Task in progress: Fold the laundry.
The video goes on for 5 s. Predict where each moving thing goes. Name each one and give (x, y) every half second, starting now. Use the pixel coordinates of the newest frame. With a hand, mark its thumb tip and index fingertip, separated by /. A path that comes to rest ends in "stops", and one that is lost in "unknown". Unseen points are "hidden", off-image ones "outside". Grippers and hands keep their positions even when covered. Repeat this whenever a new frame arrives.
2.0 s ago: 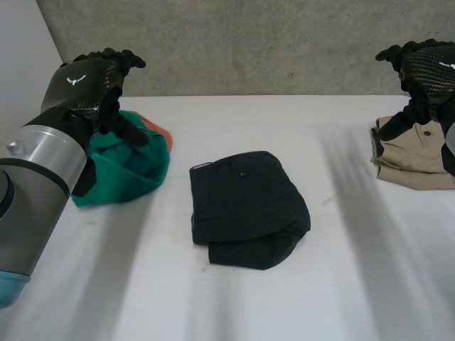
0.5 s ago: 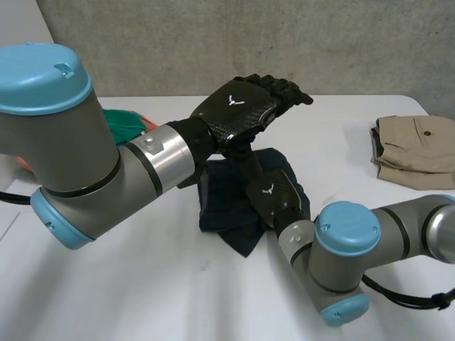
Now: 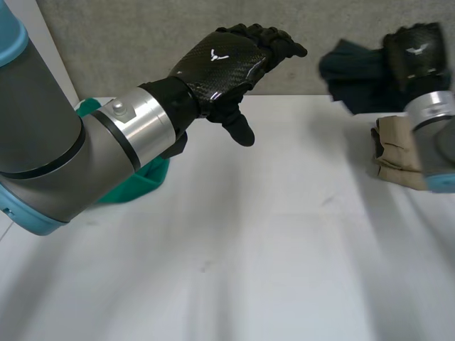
dark folded trousers: (373, 77) (424, 135) (424, 154) stops
green towel: (119, 156) (119, 156) (119, 156) (119, 156) (115, 136) (230, 188) (276, 208) (284, 204) (317, 186) (319, 185) (319, 189)
orange towel: hidden hidden (100, 148) (100, 148) (103, 136) (186, 179) (219, 195) (221, 194) (211, 187) (127, 170) (90, 164)
left robot hand: (249, 143)/(306, 53) (247, 161)/(299, 78) (245, 133)/(299, 36) (132, 163)/(165, 104) (92, 128)/(112, 91) (199, 174)/(218, 121) (222, 190)/(245, 120) (185, 238)/(200, 180) (187, 203)/(198, 173) (110, 154)/(119, 105) (168, 183)/(180, 124)
right robot hand: (390, 87)/(384, 53) outside outside (314, 213)/(277, 151) (333, 219)/(299, 157) (352, 202)/(324, 136) (337, 188)/(318, 125) (282, 185)/(270, 146) (330, 157)/(320, 129) (341, 156)/(330, 129) (335, 157)/(322, 127)

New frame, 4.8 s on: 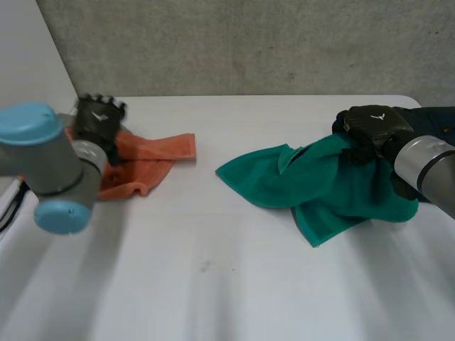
green towel: (320, 185) (317, 195) (295, 181) (271, 180) (247, 179) (221, 179) (211, 202) (204, 179) (225, 185) (254, 201) (256, 217)
left robot hand: (116, 163)/(124, 107) (245, 214)/(264, 149) (209, 193)/(220, 151) (208, 173)/(217, 136) (206, 153)/(215, 121) (202, 133)/(208, 103) (165, 169)/(170, 142) (152, 127)/(153, 101) (153, 145)/(153, 120) (155, 184)/(155, 161) (163, 194)/(168, 143)
right robot hand: (343, 158)/(334, 131) (321, 156)/(304, 122) (331, 143)/(318, 117) (305, 176)/(295, 138) (278, 208)/(272, 160) (258, 222)/(252, 182) (311, 198)/(290, 149) (228, 258)/(226, 190) (241, 227)/(239, 179) (288, 169)/(277, 150) (300, 195)/(277, 145)

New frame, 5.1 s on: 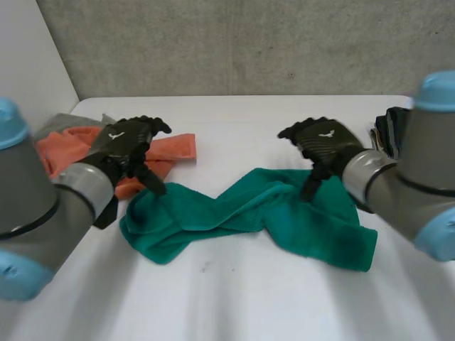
green towel: (256, 217) (256, 217) (257, 217) (224, 185) (253, 207) (271, 221) (273, 222) (273, 223) (272, 210) (273, 174) (271, 163)
left robot hand: (163, 192)/(170, 131) (147, 238)/(163, 195) (141, 227)/(156, 195) (105, 150)/(115, 121) (137, 180)/(152, 136) (159, 217)/(175, 167) (165, 234)/(176, 197) (168, 221)/(180, 190) (162, 188)/(174, 159) (144, 121)/(153, 90) (131, 128)/(143, 93)
right robot hand: (305, 198)/(279, 136) (358, 254)/(331, 205) (353, 254)/(330, 205) (373, 179)/(369, 151) (379, 174)/(368, 151) (384, 177)/(368, 156) (385, 190)/(369, 169) (383, 196)/(367, 173) (391, 179)/(375, 153) (414, 131)/(402, 97) (419, 136)/(407, 104)

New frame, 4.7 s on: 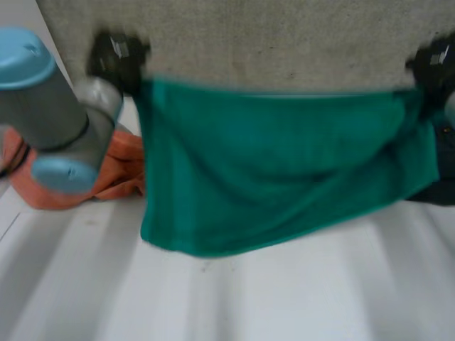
green towel: (274, 160) (270, 166) (273, 184) (274, 116) (259, 101) (256, 143) (260, 162) (263, 180) (264, 190) (264, 193) (309, 205)
left robot hand: (136, 94)/(145, 63) (128, 151)/(141, 114) (115, 210)/(136, 167) outside (131, 145)/(141, 117) (135, 145)/(145, 117) (142, 146)/(153, 118) (149, 147)/(160, 118) (152, 164)/(168, 124) (154, 193)/(174, 135) (146, 197)/(166, 132)
right robot hand: (423, 112)/(412, 75) (417, 152)/(403, 123) (422, 190)/(405, 170) outside (370, 137)/(360, 114) (372, 141)/(363, 118) (375, 147)/(366, 125) (378, 154)/(370, 132) (388, 180)/(377, 153) (404, 220)/(388, 183) outside

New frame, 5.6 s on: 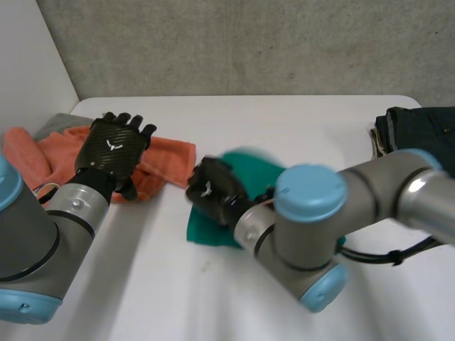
green towel: (263, 205) (263, 212) (258, 210) (244, 213) (245, 208) (253, 184) (262, 160) (282, 139) (350, 131) (417, 124) (431, 122)
orange towel: (92, 166) (92, 166) (92, 166) (92, 166) (92, 166) (92, 166) (92, 166) (92, 166) (92, 166) (92, 166) (101, 158)
left robot hand: (132, 198)/(153, 128) (194, 190)/(223, 123) (179, 187)/(206, 116) (182, 185)/(200, 113) (216, 242)/(227, 183) (220, 215)/(243, 152) (225, 188)/(260, 121) (230, 167)/(274, 96) (232, 167)/(278, 94) (235, 168)/(283, 91) (184, 146)/(219, 87)
right robot hand: (199, 210)/(189, 188) (304, 239)/(272, 177) (296, 195)/(275, 157) (258, 218)/(224, 155) (284, 232)/(265, 179) (284, 201)/(266, 156) (283, 170)/(268, 132) (283, 146)/(269, 114) outside outside outside

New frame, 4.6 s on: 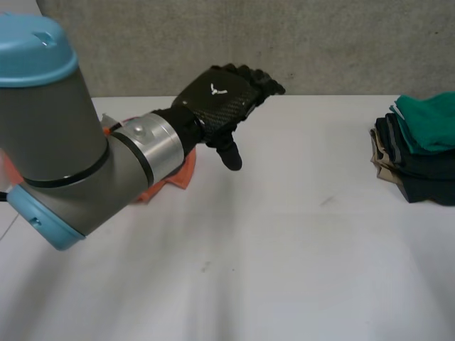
orange towel: (92, 166) (104, 156) (115, 147) (223, 194) (246, 209) (245, 210) (241, 212) (236, 216) (233, 218) (230, 219) (234, 185)
left robot hand: (236, 168)/(284, 91) (171, 141)/(202, 86) (105, 114)/(121, 81) (223, 171)/(236, 134) (225, 194)/(245, 131) (188, 191)/(217, 144) (173, 206)/(199, 157) (162, 226)/(184, 167) (154, 278)/(177, 211) (160, 296)/(181, 245) (132, 167)/(139, 129)
right robot hand: outside outside (353, 206)/(317, 146) (364, 192)/(335, 126) (359, 220)/(329, 157) (321, 231)/(296, 168) (329, 214)/(304, 154) (350, 192)/(323, 135) (347, 198)/(319, 154) (332, 192)/(317, 173) (357, 146)/(346, 134)

